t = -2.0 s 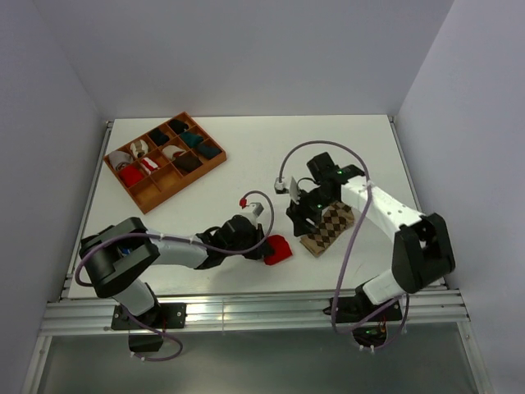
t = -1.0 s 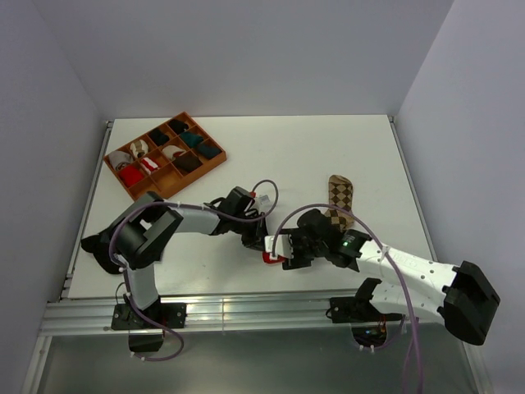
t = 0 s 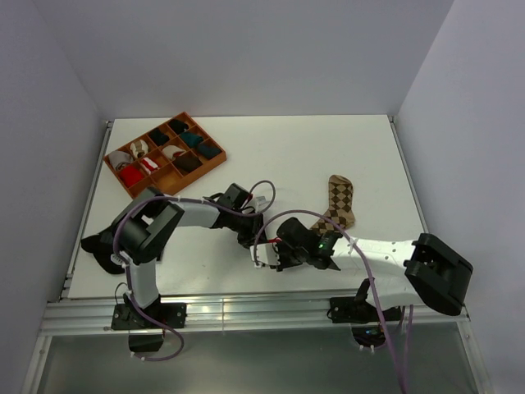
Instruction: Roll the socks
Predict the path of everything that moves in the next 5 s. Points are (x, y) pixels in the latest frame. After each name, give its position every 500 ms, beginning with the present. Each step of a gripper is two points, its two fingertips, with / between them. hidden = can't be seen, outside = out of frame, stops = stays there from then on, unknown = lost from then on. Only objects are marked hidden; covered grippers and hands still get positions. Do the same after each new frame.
red sock: (273, 250) (267, 249) (268, 248) (269, 247) (272, 245) (275, 244) (276, 242) (275, 241) (273, 240) (270, 233) (267, 225)
robot's left gripper: (267, 253)/(270, 252) (245, 246)/(254, 243) (246, 239)/(256, 238) (253, 245)/(263, 245) (264, 244)/(266, 244) (268, 241)/(270, 241) (268, 241)/(270, 241) (265, 243)/(268, 242) (247, 244)/(254, 239) (254, 241)/(260, 234) (256, 234)/(261, 226)
robot's right gripper: (280, 257)/(279, 252) (277, 253)/(276, 248) (275, 252)/(275, 248) (275, 252)/(275, 248) (278, 252)/(280, 244) (282, 251)/(286, 239) (282, 249)/(285, 240) (282, 250)/(283, 246) (280, 250)/(282, 247) (275, 237)/(277, 233) (271, 225)/(273, 222)

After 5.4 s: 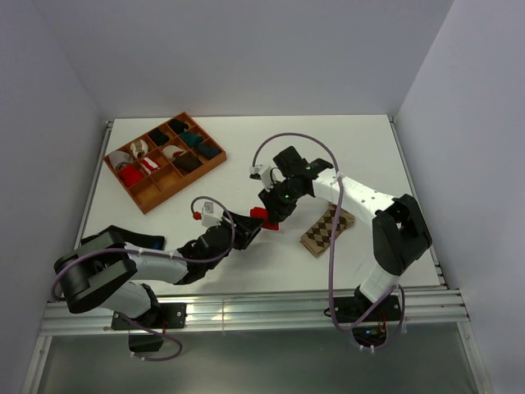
red sock: (264, 218) (264, 215) (262, 218) (259, 226) (255, 228) (251, 226) (252, 222) (258, 221) (260, 219) (256, 216) (253, 213)
robot's left gripper: (259, 227)/(264, 218) (260, 220)/(263, 211) (259, 218)/(262, 209) (257, 214)/(258, 208) (256, 213)/(257, 209) (245, 210)/(247, 207) (258, 204)/(259, 202) (264, 200)/(265, 198) (262, 198)/(263, 197) (249, 195)/(252, 192) (236, 205)/(239, 202)
robot's right gripper: (270, 223)/(273, 219) (268, 219)/(271, 216) (266, 224)/(269, 220) (262, 235)/(264, 231) (261, 235)/(264, 231) (262, 224)/(267, 213) (261, 228)/(264, 218) (259, 228)/(262, 221) (262, 224)/(262, 224) (259, 222)/(260, 221) (258, 219)/(259, 218)

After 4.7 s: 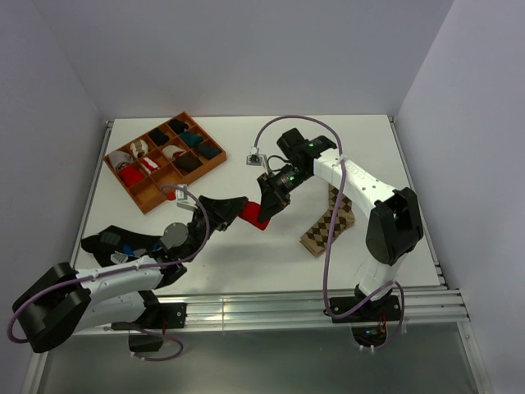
red sock: (254, 215) (253, 213) (253, 212) (254, 211) (256, 209) (248, 198) (204, 175) (171, 165) (162, 167) (165, 170) (167, 169)
robot's left gripper: (243, 200)/(246, 197) (238, 207)/(241, 204) (244, 210)/(248, 207) (247, 210)/(251, 207) (252, 207)/(252, 207) (244, 195)/(244, 195) (200, 173)/(200, 173) (155, 164)/(155, 164) (159, 167)/(159, 167) (160, 171)/(160, 171) (162, 172)/(162, 172)
robot's right gripper: (259, 221)/(259, 220) (258, 219)/(259, 218) (259, 218)/(260, 217) (258, 218)/(259, 217) (260, 217)/(261, 216) (260, 214)/(265, 206) (273, 194)/(281, 187) (286, 196)/(294, 186) (291, 201)/(299, 189) stops

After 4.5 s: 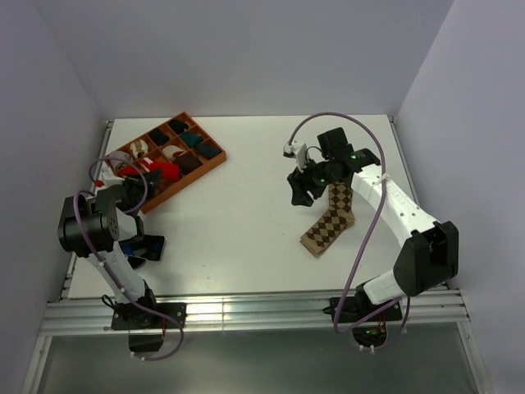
robot's left gripper: (160, 170)/(160, 170) (161, 173)/(161, 173) (166, 169)/(166, 169) (169, 176)/(169, 176) (167, 179)/(169, 173) (162, 179)/(169, 166) (160, 178)/(169, 164) (157, 155)/(166, 140) (166, 154)/(176, 141) (169, 161)/(178, 148) (173, 175)/(182, 163)
robot's right gripper: (293, 202)/(300, 190) (293, 203)/(301, 191) (296, 203)/(303, 191) (298, 204)/(305, 192) (299, 206)/(307, 195) (299, 207)/(307, 196) (302, 208)/(310, 197) (314, 241)/(323, 228) (305, 247)/(314, 232) (302, 251)/(311, 237) (305, 241)/(307, 238)

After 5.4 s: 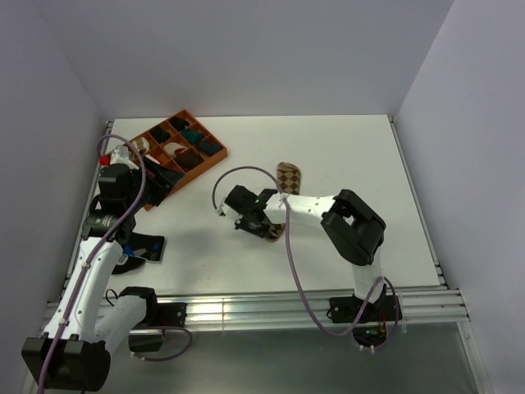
brown argyle sock: (282, 203) (263, 217) (264, 218) (264, 218) (264, 220) (265, 223) (266, 223) (266, 221) stops
robot's left gripper: (173, 185)/(182, 173) (185, 203)/(194, 194) (186, 203)/(194, 193) (185, 202)/(194, 192) (190, 208)/(197, 201) (214, 207)/(214, 207) (247, 225)/(248, 225) (266, 235)/(270, 237) (267, 242)/(272, 246) (266, 244)/(271, 247) (265, 247)/(269, 249)
robot's right gripper: (262, 232)/(263, 231) (250, 259)/(254, 245) (263, 262)/(267, 246) (261, 264)/(264, 249) (263, 260)/(264, 254) (269, 256)/(269, 254) (275, 258)/(276, 257) (276, 256)/(276, 256) (277, 254)/(277, 254) stops

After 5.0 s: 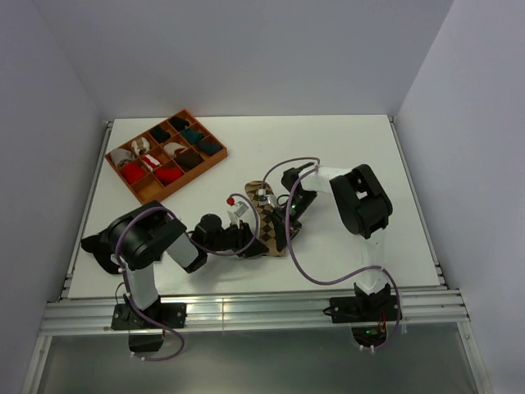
robot's left gripper: (265, 247)/(268, 249) (270, 246)/(270, 246) (270, 253)/(270, 253) (270, 257)/(270, 257) (270, 257)/(270, 257) (269, 258)/(269, 258) (254, 240)/(260, 237) (236, 224)/(242, 224) (257, 224)/(266, 233) (267, 238)/(275, 254) (271, 234)/(278, 249)
robot's right gripper: (279, 250)/(279, 250) (281, 239)/(287, 233) (290, 244)/(293, 229) (284, 260)/(283, 244) (279, 270)/(276, 254) (277, 259)/(277, 257) (280, 268)/(280, 266) (280, 254)/(280, 253) (278, 249)/(278, 248) (281, 251)/(281, 251) (281, 252)/(281, 251)

